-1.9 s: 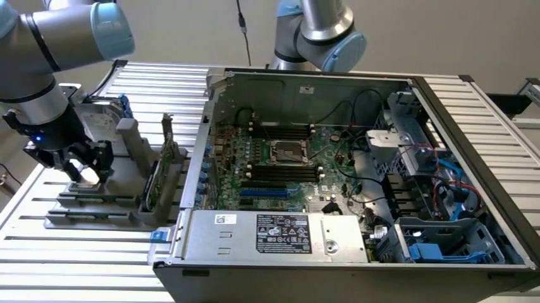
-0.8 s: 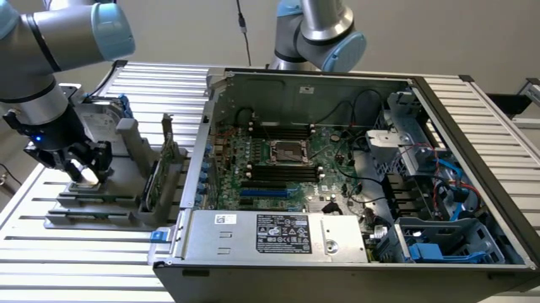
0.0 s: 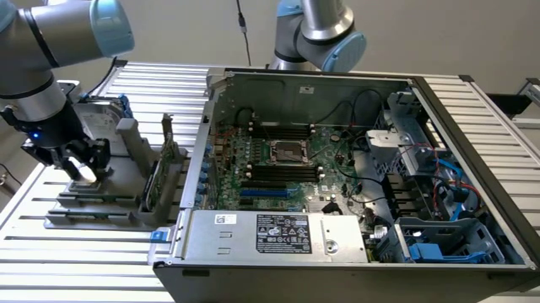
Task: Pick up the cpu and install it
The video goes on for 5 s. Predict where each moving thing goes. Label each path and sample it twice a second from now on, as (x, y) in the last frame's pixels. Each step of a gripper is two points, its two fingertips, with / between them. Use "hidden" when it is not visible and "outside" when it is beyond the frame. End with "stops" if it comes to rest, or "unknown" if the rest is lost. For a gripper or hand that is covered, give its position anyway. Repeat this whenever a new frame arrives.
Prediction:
silver square CPU: (86, 175) (82, 168) (77, 161) (73, 155) (68, 146) (64, 137) (64, 128) (65, 118) (66, 108) (67, 98) (82, 99)
gripper: (100, 177)/(77, 177) (97, 173)/(73, 172) (93, 167)/(68, 166) (88, 159)/(62, 158) (83, 150)/(57, 149) (79, 140)/(52, 139) (77, 129)/(49, 128) (75, 117)/(47, 116) (74, 105)/(45, 103) (84, 101)/(54, 99) (98, 101)/(69, 99)

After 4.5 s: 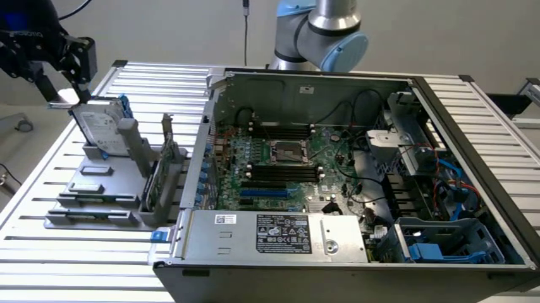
silver square CPU: (67, 98) (82, 99) (96, 99) (108, 99) (117, 99) (127, 99) (138, 99) (152, 99) (167, 98) (181, 98) (196, 96)
gripper: (84, 101)/(54, 99) (98, 101)/(69, 99) (113, 101)/(84, 99) (126, 101)/(97, 100) (136, 101)/(107, 100) (142, 100)/(113, 100) (154, 100)/(125, 100) (168, 99)/(139, 99) (182, 99)/(154, 98) (197, 98)/(169, 98) (210, 98)/(183, 98)

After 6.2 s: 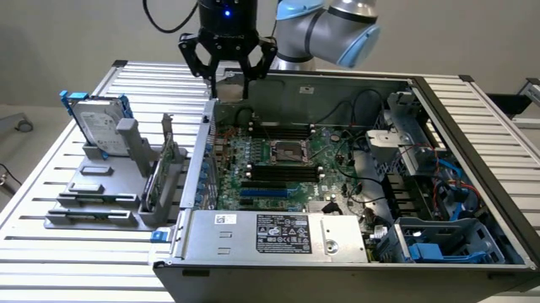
silver square CPU: (229, 93) (242, 92) (254, 91) (266, 90) (278, 91) (285, 93) (289, 96) (292, 99) (295, 102) stops
gripper: (243, 95)/(216, 95) (255, 94)/(229, 93) (266, 92)/(241, 92) (278, 91)/(253, 91) (290, 92)/(265, 92) (301, 95)/(278, 94) (306, 99)/(283, 98) (306, 103)/(283, 102) stops

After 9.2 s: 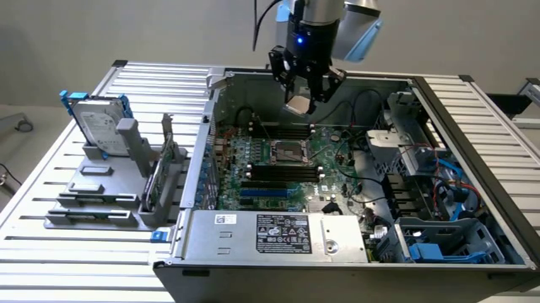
silver square CPU: (298, 105) (298, 108) (299, 111) (299, 112) (299, 113) (299, 113) (300, 116) (300, 119) (300, 122) (300, 124) (299, 126)
gripper: (310, 110)/(290, 101) (309, 114)/(291, 103) (309, 117)/(292, 106) (309, 118)/(293, 106) (309, 119)/(294, 107) (308, 121)/(295, 108) (308, 123)/(297, 109) (307, 126)/(298, 112) (306, 129)/(298, 114) (304, 132)/(299, 117) (303, 134)/(298, 119)

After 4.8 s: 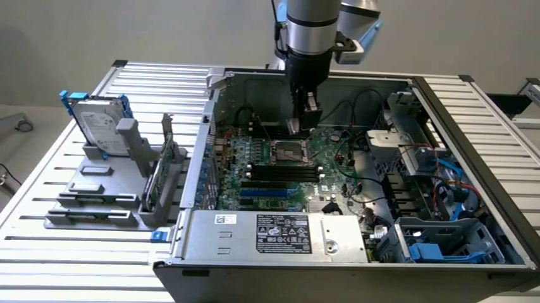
silver square CPU: (300, 125) (297, 128) (296, 130) (294, 133) (293, 135) (291, 137) (290, 139) (289, 140) (289, 141) (289, 144) (289, 146)
gripper: (304, 133)/(299, 118) (301, 135)/(296, 120) (298, 138)/(294, 123) (297, 141)/(293, 126) (295, 144)/(293, 129) (293, 147)/(291, 132) (290, 148)/(290, 133) (290, 148)/(289, 133) (289, 148)/(289, 133) (289, 151)/(289, 136) (289, 154)/(288, 139)

